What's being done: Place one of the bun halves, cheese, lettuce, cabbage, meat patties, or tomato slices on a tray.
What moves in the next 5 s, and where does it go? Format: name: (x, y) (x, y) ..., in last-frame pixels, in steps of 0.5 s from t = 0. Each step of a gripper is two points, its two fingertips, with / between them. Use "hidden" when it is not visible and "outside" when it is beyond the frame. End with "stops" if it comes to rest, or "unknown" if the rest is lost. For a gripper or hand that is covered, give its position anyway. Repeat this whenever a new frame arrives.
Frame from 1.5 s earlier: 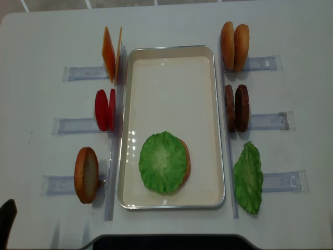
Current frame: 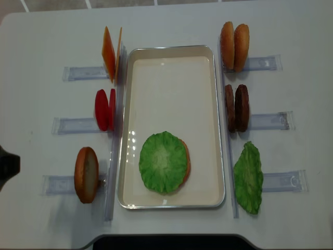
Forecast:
black gripper: (19, 164)/(0, 165) (27, 121)/(0, 123) (39, 96)/(4, 98) (44, 86)/(10, 89) (49, 81)/(16, 83) (70, 85)/(38, 86) (99, 93)/(67, 94) (114, 99)/(84, 99) (123, 102)/(93, 103) (126, 104)/(98, 105) (128, 105)/(100, 106)

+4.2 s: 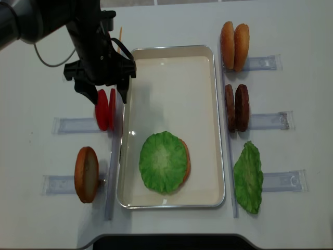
red tomato slice: (112, 109) (112, 109) (112, 109) (112, 109) (112, 109) (112, 109) (111, 108) (112, 105) (113, 101) (121, 96) (126, 114)
black gripper: (125, 104)/(96, 105) (127, 104)/(98, 105) (128, 105)/(100, 106) (130, 106)/(102, 106) (126, 111)/(102, 109) (119, 112)/(106, 111) (115, 110)/(109, 108) (115, 106)/(110, 105) (116, 102)/(111, 100) (122, 97)/(117, 96) (125, 115)/(121, 114)

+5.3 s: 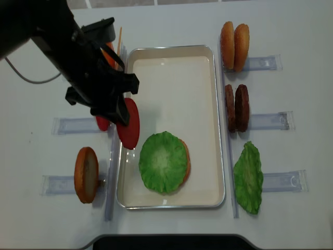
red tomato slice: (128, 123) (150, 140) (163, 146) (161, 147) (163, 153) (164, 156) (164, 157) (164, 158) (163, 160) (162, 161) (161, 162)
black gripper: (127, 125)/(122, 124) (148, 141)/(144, 141) (161, 146)/(156, 148) (159, 147)/(154, 148) (161, 152)/(156, 153) (162, 155)/(157, 157) (162, 156)/(158, 158) (165, 155)/(153, 161) (169, 154)/(148, 164) (167, 154)/(146, 166) (165, 155)/(145, 167)

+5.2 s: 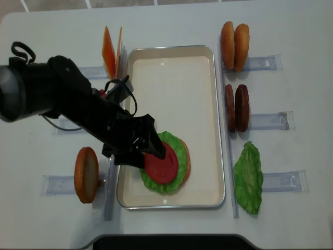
black gripper: (164, 156)/(144, 167) (151, 139)/(129, 147) (137, 123)/(113, 126) (113, 110)/(86, 108) (82, 96)/(54, 95) (46, 96)/(17, 98) (35, 140)/(8, 143) (24, 184)/(0, 187) (21, 205)/(0, 209) (23, 200)/(0, 204) (22, 200)/(0, 203)

